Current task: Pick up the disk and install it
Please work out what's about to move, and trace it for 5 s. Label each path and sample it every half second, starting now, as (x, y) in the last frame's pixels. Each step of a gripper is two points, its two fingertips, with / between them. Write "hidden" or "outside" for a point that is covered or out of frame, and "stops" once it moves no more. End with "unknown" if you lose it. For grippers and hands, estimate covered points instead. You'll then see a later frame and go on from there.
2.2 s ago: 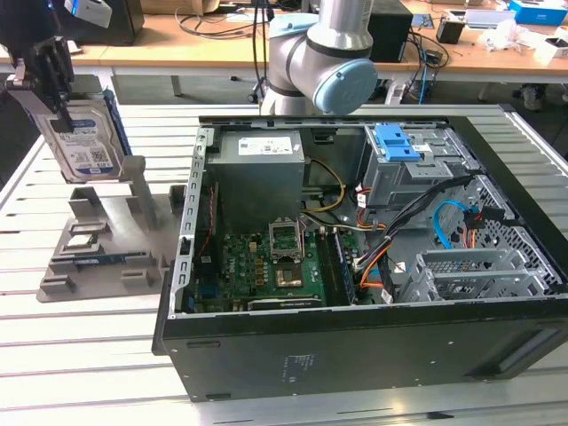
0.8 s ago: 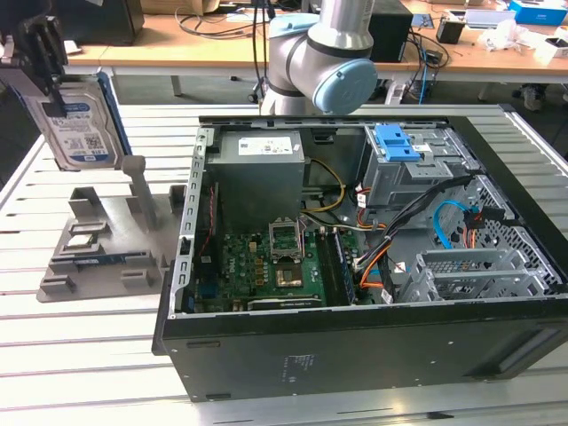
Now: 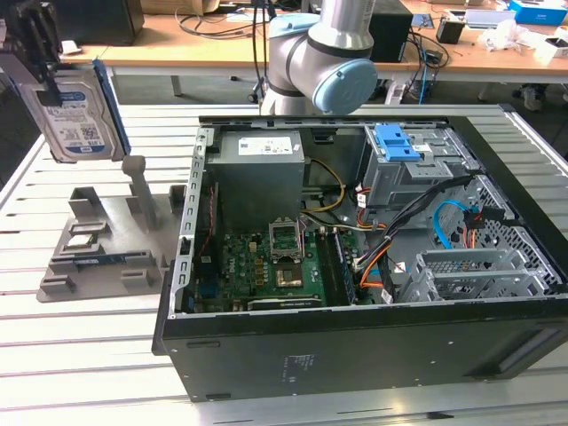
hard disk in blue caddy: (74, 115) (72, 109) (69, 102) (66, 94) (62, 84) (59, 75) (55, 64) (51, 54) (47, 44) (43, 35) (39, 24)
gripper: (61, 94)/(55, 105) (58, 88)/(52, 98) (55, 81)/(49, 91) (52, 72)/(46, 82) (49, 64)/(42, 74) (45, 54)/(38, 64) (40, 42)/(33, 52) (37, 33)/(29, 42) (31, 20)/(23, 29) (27, 8)/(18, 17) outside/(11, 1)

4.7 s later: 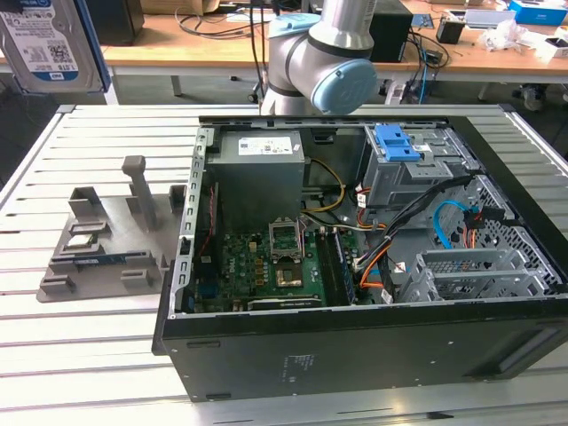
hard disk in blue caddy: (42, 30) (38, 20) (34, 9) (32, 5) (34, 5) (44, 5) (57, 5) (72, 5) (87, 5) (102, 5) (116, 5)
gripper: (25, 4)/(16, 12) outside outside outside outside outside outside outside outside outside outside

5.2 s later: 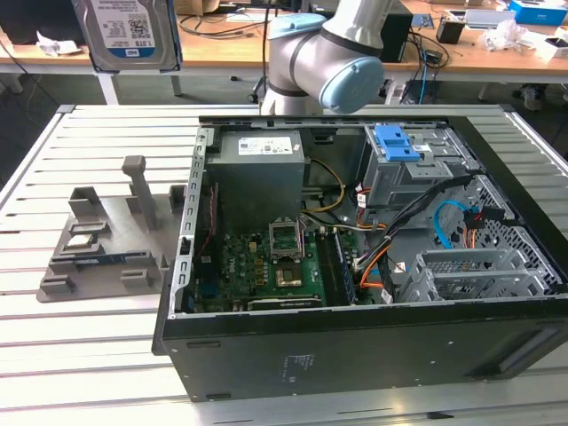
hard disk in blue caddy: (122, 5) (144, 5) (165, 5) (183, 5) (198, 5) (213, 5) (226, 5) (249, 5) (266, 5) (280, 5) (294, 5)

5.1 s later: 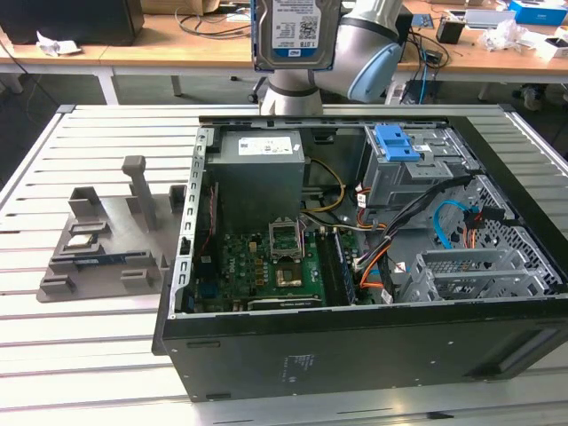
hard disk in blue caddy: (296, 5) (313, 5) (327, 5) (340, 5) (355, 5) (371, 5) (385, 5) (399, 5) (413, 5) (417, 6) (418, 7)

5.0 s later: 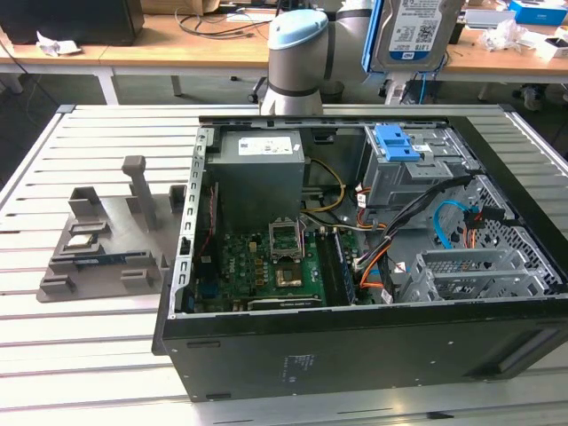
hard disk in blue caddy: (418, 7) (420, 10) (422, 12) (424, 14) (426, 17) (428, 20) (430, 22) (432, 25) (435, 28) (438, 31) (441, 34)
gripper: outside outside outside outside outside/(429, 1) outside/(431, 3) outside/(433, 5) outside/(436, 8) (429, 2)/(439, 11) (431, 4)/(442, 13) (434, 6)/(444, 16)

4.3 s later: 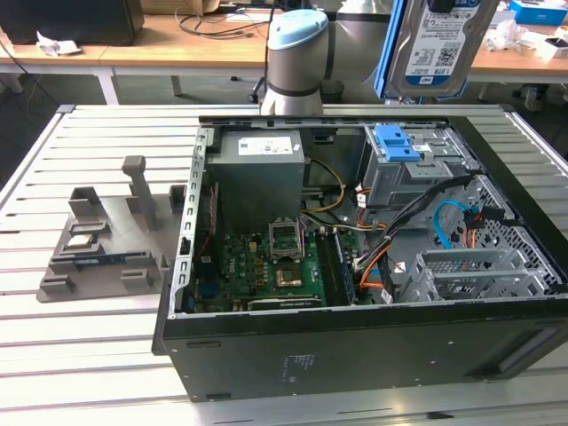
hard disk in blue caddy: (437, 29) (440, 32) (442, 36) (445, 39) (448, 42) (453, 46) (456, 49) (459, 51) (463, 57) (468, 63) (473, 68)
gripper: (430, 3)/(440, 12) (433, 5)/(444, 15) (436, 8)/(447, 18) (439, 11)/(450, 21) (441, 13)/(452, 23) (444, 15)/(455, 25) (448, 19)/(460, 30) (451, 22)/(463, 33) (454, 25)/(467, 37) (460, 30)/(473, 43) (465, 35)/(478, 48)

